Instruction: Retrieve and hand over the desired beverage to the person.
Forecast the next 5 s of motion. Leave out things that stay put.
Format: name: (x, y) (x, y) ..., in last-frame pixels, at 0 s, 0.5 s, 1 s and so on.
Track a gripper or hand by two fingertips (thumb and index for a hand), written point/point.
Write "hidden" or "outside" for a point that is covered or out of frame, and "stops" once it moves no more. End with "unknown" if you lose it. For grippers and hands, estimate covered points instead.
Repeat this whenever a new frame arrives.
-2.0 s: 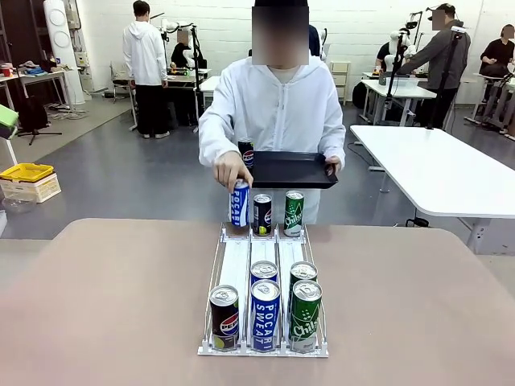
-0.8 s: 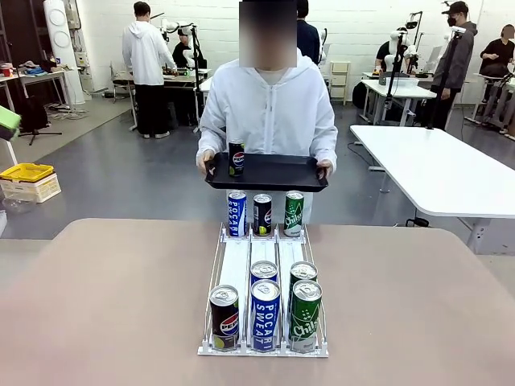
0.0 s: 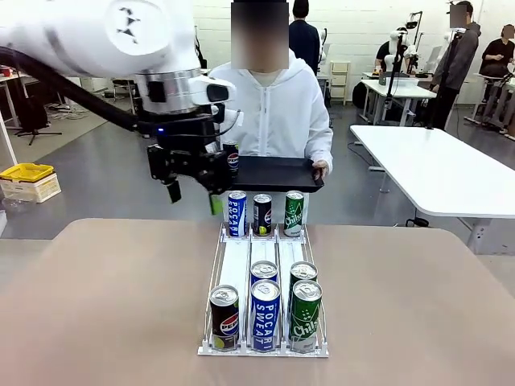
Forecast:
hand on the right: (313, 166)/(315, 179) (317, 163)/(320, 176) (320, 160)/(322, 174) stops
robot's left gripper: (220, 212)/(181, 203) (253, 201)/(208, 200) (253, 200)/(208, 200) (277, 247)/(228, 242) (288, 267)/(240, 269) (293, 284)/(244, 282) (293, 296)/(244, 288) (287, 297)/(240, 290) (275, 298)/(252, 295) (266, 300)/(260, 299) (275, 300)/(252, 297)

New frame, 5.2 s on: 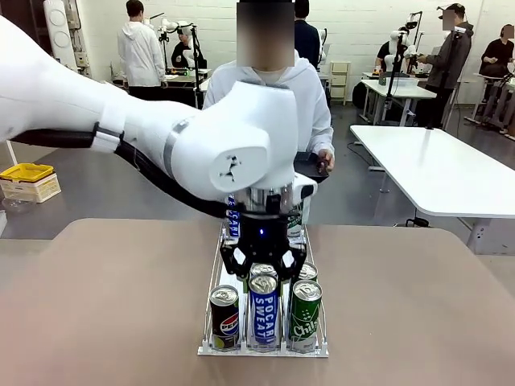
blue Pocari Sweat can: (264, 310) (251, 250) (239, 191) (244, 188) (245, 188) (247, 187) (248, 186) (251, 184) (256, 181) (261, 178) (264, 174)
blue Pocari Sweat can: (264, 296) (264, 306) (265, 316) stops
black serving tray: (266, 166) (264, 163) (261, 159) (259, 176) (260, 192) (260, 197) stops
black Pepsi can: hidden hidden (228, 143) (222, 157) (219, 171) (218, 176) (216, 178) (215, 179) stops
hand on the left: outside outside (199, 144)/(203, 158) (189, 158)/(193, 175) (183, 172)/(187, 191) (180, 177)/(185, 197) (178, 179)/(183, 199) (176, 181)/(181, 201) stops
hand on the right: (320, 157)/(321, 170) (322, 150)/(321, 166) (323, 143)/(321, 162) (330, 157)/(330, 181) (331, 172)/(336, 198) (330, 175)/(337, 203) stops
robot's left gripper: (279, 291)/(250, 289) (266, 216)/(231, 215) (258, 167)/(223, 164) (261, 162)/(228, 160) (262, 163)/(230, 161) (262, 163)/(230, 161) (262, 164)/(230, 161) (270, 152)/(241, 151) (275, 155)/(249, 152) (278, 159)/(255, 155) (284, 159)/(247, 153)

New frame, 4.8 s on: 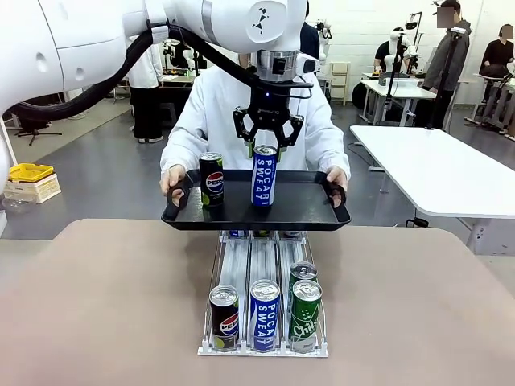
blue Pocari Sweat can: (264, 176) (265, 172) (265, 167) (269, 157) (294, 140) (324, 137) (358, 134) (384, 133) (408, 140) (429, 154) (441, 163)
black serving tray: (256, 200) (257, 195) (258, 189) (263, 177) (289, 160) (318, 156) (352, 151) (380, 148) (408, 155) (429, 168) (441, 176)
black Pepsi can: (212, 179) (213, 174) (215, 169) (221, 159) (252, 144) (289, 143) (337, 145) (381, 145) (417, 152) (440, 167) (453, 176)
hand on the left: (172, 183)/(179, 203) (175, 178)/(181, 197) (177, 172)/(183, 191) (184, 162)/(189, 180) (219, 148)/(222, 165) (260, 151)/(263, 166) (315, 154)/(319, 167) (376, 158)/(377, 168) (422, 168)/(426, 174) (448, 184)/(450, 192) (464, 193)/(470, 203)
hand on the right: (328, 179)/(335, 204) (329, 174)/(335, 199) (329, 169)/(335, 193) (332, 160)/(337, 182) (339, 141)/(349, 159) (352, 136)/(364, 151) (372, 134)/(382, 143) (372, 130)/(371, 137) (383, 136)/(380, 142) (400, 147)/(397, 154) (412, 156)/(408, 163)
robot's left gripper: (278, 161)/(254, 157) (282, 158)/(249, 153) (285, 156)/(246, 150) (270, 128)/(228, 127) (148, 151)/(116, 155) (131, 176)/(94, 177) (132, 175)/(97, 176) (132, 174)/(96, 176) (131, 174)/(96, 175) (75, 156)/(54, 156) outside

